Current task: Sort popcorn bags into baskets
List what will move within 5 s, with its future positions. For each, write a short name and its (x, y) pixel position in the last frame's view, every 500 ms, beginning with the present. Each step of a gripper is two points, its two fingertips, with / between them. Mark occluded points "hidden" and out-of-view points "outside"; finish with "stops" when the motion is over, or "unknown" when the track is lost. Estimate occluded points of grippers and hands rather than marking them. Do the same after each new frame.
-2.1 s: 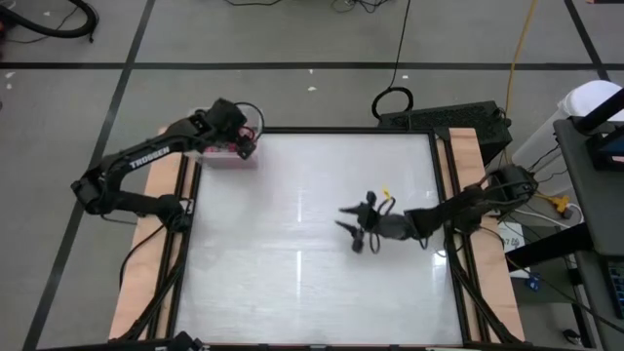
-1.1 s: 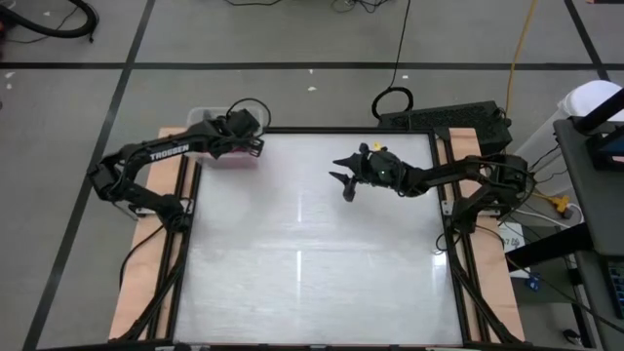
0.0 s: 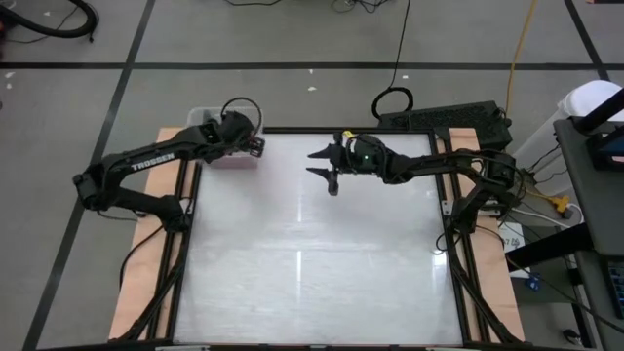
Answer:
red popcorn bag: (224, 141) (224, 141) (224, 141) (224, 141) (225, 142) (243, 142) (271, 150) (291, 173) (301, 172) (303, 160) (305, 154)
robot's left gripper: (242, 134)/(246, 136) (234, 135)/(248, 138) (228, 138)/(238, 141) (226, 139)/(230, 140) (228, 132)/(228, 132) (252, 134)/(252, 134) (275, 147)/(275, 147) (293, 169)/(293, 169) (299, 162)/(300, 163) (265, 136)/(276, 149) (276, 155)/(285, 165)
robot's right gripper: (306, 166)/(308, 156) (313, 173)/(314, 163) (313, 172)/(315, 161) (313, 172)/(315, 161) (313, 172)/(315, 161) (311, 170)/(313, 158) (305, 162)/(307, 145) (302, 169)/(303, 150) (303, 181)/(302, 174) (307, 161)/(307, 160) (310, 151)/(309, 151)

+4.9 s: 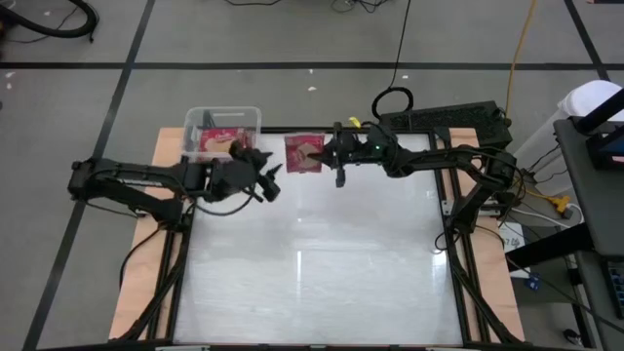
red popcorn bag: (304, 153) (309, 160) (313, 165) (303, 167) (300, 199) (300, 197) (299, 188) (302, 168) (303, 154) (296, 160) (281, 161)
robot's left gripper: (271, 152)/(281, 163) (287, 160)/(295, 177) (299, 177)/(300, 180) (287, 178)/(287, 179) (284, 201)/(285, 202) (282, 196)/(282, 197) (280, 189)/(280, 190) (263, 162)/(271, 176) (269, 164)/(276, 177) (272, 162)/(275, 176) (269, 164)/(270, 165)
robot's right gripper: (308, 154)/(308, 153) (314, 159)/(314, 157) (316, 165)/(316, 164) (319, 175)/(319, 169) (328, 185)/(329, 172) (320, 200)/(319, 187) (314, 189)/(313, 184) (316, 164)/(316, 163) (322, 146)/(322, 146) (317, 154)/(317, 154) (302, 153)/(302, 152)

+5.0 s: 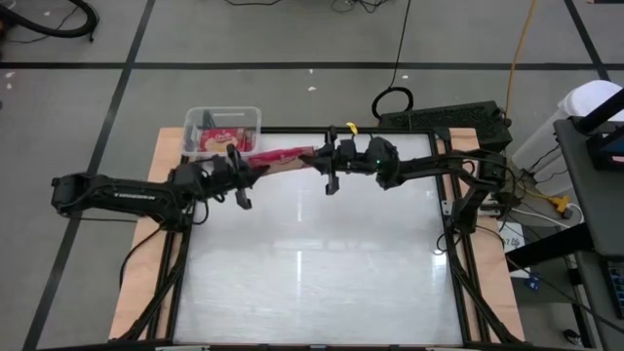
red popcorn bag: (281, 161) (244, 133) (230, 132) (227, 137) (224, 137) stops
robot's left gripper: (269, 164)/(270, 165) (240, 139)/(241, 140) (218, 132)/(219, 132) (224, 140)/(226, 140) (214, 143)/(218, 144) (192, 142)/(203, 143) (206, 132)/(217, 135) (224, 137)/(232, 138) (220, 139)/(224, 140) (249, 145)/(252, 148) (272, 187)/(272, 187)
robot's right gripper: (302, 153)/(302, 152) (308, 151)/(309, 145) (324, 166)/(325, 158) (332, 170)/(332, 163) (332, 172)/(332, 165) (332, 172)/(332, 165) (332, 171)/(332, 164) (331, 175)/(331, 168) (331, 175)/(331, 168) (331, 179)/(331, 174) (336, 195)/(336, 195)

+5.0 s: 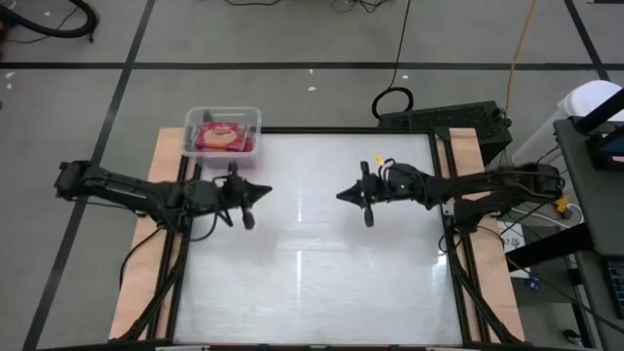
robot's left gripper: (272, 187)/(272, 187) (268, 191)/(269, 192) (271, 191)/(271, 192) (269, 196)/(269, 197) (260, 198)/(260, 199) (256, 197)/(256, 197) (256, 197)/(256, 197) (256, 197)/(256, 198) (255, 199)/(255, 199) (247, 204)/(247, 204) (244, 204)/(244, 205)
robot's right gripper: (336, 195)/(336, 195) (356, 205)/(356, 205) (367, 203)/(367, 203) (373, 205)/(373, 205) (379, 208)/(379, 208) (385, 207)/(385, 207) (391, 202)/(391, 202) (392, 205)/(392, 205) stops

